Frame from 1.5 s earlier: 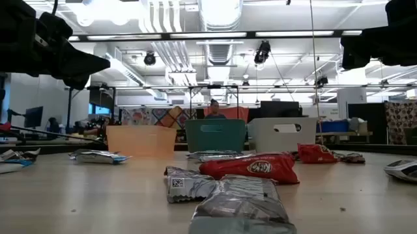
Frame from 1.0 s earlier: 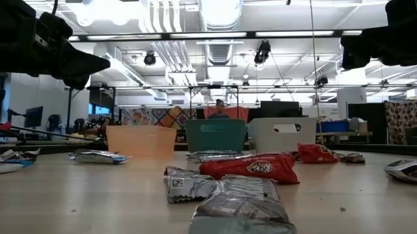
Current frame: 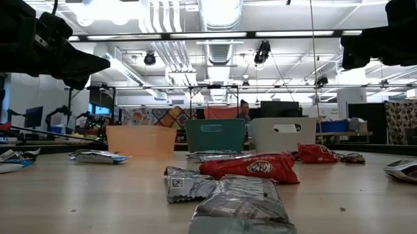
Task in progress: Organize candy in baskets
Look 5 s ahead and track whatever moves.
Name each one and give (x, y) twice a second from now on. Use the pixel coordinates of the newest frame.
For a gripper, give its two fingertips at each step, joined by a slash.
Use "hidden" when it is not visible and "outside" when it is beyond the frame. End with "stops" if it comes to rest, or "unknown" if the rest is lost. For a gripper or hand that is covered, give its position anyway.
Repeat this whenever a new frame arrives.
silver and blue candy bar: (102, 157) (102, 157) (102, 157) (102, 157) (102, 157) (102, 157) (102, 157) (102, 157) (102, 157) (98, 157) (114, 141)
robot's left gripper: (109, 65)/(109, 65) (109, 65)/(109, 65) (108, 31)/(108, 31) (101, 11)/(101, 11) (108, 21)/(108, 21) outside (102, 80)/(102, 80) (104, 138)/(93, 139) (106, 156)/(92, 163) (102, 159)/(95, 161) (121, 137)/(116, 138)
robot's right gripper: (360, 44)/(342, 50) (360, 44)/(342, 49) (360, 42)/(342, 51) (358, 33)/(342, 50) (358, 37)/(343, 53) (343, 47)/(332, 62) stops

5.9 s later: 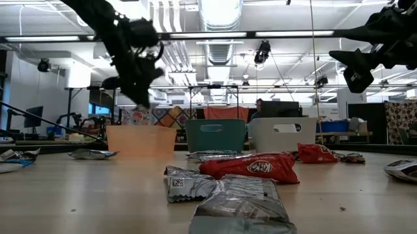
red KitKat bar: (317, 153) (317, 153) (317, 153) (317, 153) (317, 153) (317, 153) (317, 153) (316, 151) (311, 139) (276, 120) (233, 99)
robot's left gripper: (143, 110)/(145, 109) (140, 121)/(142, 121) (139, 120)/(144, 121) (166, 98)/(166, 95) (155, 61)/(151, 50) (136, 65)/(131, 52) (134, 67)/(128, 54) (135, 65)/(129, 52) (137, 66)/(131, 54) (132, 74)/(127, 62) (87, 124)/(77, 119)
robot's right gripper: (339, 46)/(330, 62) (339, 47)/(330, 62) (339, 47)/(330, 63) (325, 58)/(322, 74) (322, 79)/(322, 94) (324, 86)/(319, 93) (320, 125)/(310, 125) (326, 153)/(316, 151) (318, 143)/(317, 143) (232, 82)/(232, 82) (225, 89)/(225, 89)

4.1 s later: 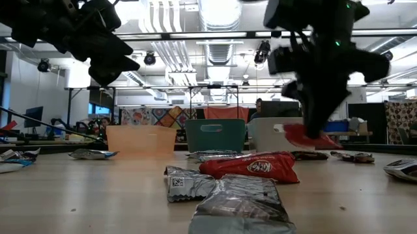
red KitKat bar: (310, 137) (267, 116) (225, 94) (220, 107) hidden hidden hidden hidden hidden hidden hidden
robot's left gripper: (137, 66)/(132, 54) (128, 81)/(123, 69) (82, 128)/(72, 123) (86, 125)/(76, 120) (88, 126)/(80, 121) outside outside outside outside outside outside
robot's right gripper: (306, 132)/(306, 132) (222, 76)/(222, 76) (226, 95)/(226, 95) (220, 107)/(221, 106) (218, 107)/(222, 107) (217, 97)/(221, 97) (215, 95)/(218, 96) (215, 95)/(218, 95) (215, 95)/(218, 95) (215, 95)/(218, 96) (214, 87)/(216, 88)

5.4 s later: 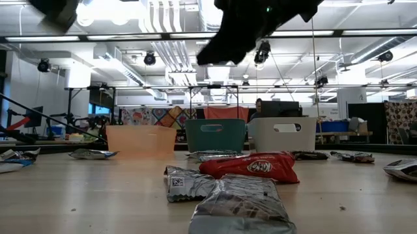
dark brown candy bar: (63, 10) (127, 25) (167, 36) (185, 36) (189, 36) (189, 36) (190, 37) (200, 44) (243, 83) (268, 110) hidden
robot's left gripper: (78, 3)/outside (153, 14)/(152, 11) (170, 41)/(170, 40) (190, 38)/(191, 37) (191, 37)/(191, 36) (191, 37)/(192, 35) (191, 36)/(192, 35) (190, 39)/(191, 36) (170, 50)/(172, 44) (147, 48)/(148, 42) (146, 50)/(147, 44)
robot's right gripper: (198, 54)/(198, 59) outside/(183, 1) outside (182, 4)/(183, 12) (185, 20)/(187, 27) (184, 22)/(187, 31) (185, 26)/(186, 28) (190, 29)/(190, 30) (246, 83)/(246, 83) (267, 106)/(268, 105) (265, 106)/(269, 105)

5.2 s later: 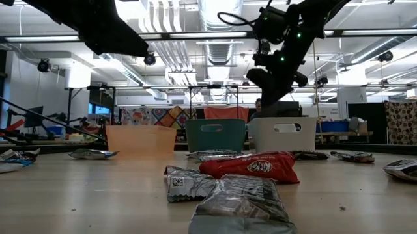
red KitKat bar: (250, 168) (250, 168) (250, 168) (250, 168) (250, 168) (251, 167) (251, 167) (246, 145) (233, 90) (227, 86) (223, 94)
robot's left gripper: (146, 54)/(147, 49) (148, 79)/(145, 75) (181, 69)/(175, 63) (216, 69)/(210, 63) (238, 105)/(233, 105) (250, 137)/(246, 141) (247, 164)/(244, 172) (247, 160)/(246, 164) (234, 93)/(233, 92) (212, 72)/(213, 71) (215, 94)/(217, 93)
robot's right gripper: (263, 104)/(267, 104) (248, 73)/(250, 78) (300, 55)/(300, 62) (366, 43)/(364, 53) (387, 47)/(383, 57) (384, 48)/(380, 59) (384, 48)/(380, 59) (384, 48)/(380, 59) (373, 52)/(368, 62) (324, 67)/(323, 72) (300, 71)/(301, 74)

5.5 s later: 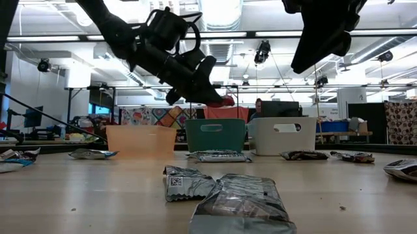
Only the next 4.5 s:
robot's left gripper: (218, 102)/(220, 101) (215, 103)/(219, 102) (215, 102)/(221, 100) (216, 68)/(219, 65) (177, 38)/(173, 31) (147, 51)/(140, 43) (146, 59)/(139, 52) (145, 63)/(139, 57) stops
robot's right gripper: (296, 69)/(297, 72) (295, 68)/(297, 72) (295, 68)/(297, 71) (285, 68)/(286, 71) (269, 94)/(270, 97) (250, 119)/(250, 120) (236, 127)/(237, 126) (219, 149)/(220, 144) (224, 160)/(224, 153) (231, 179)/(231, 174)

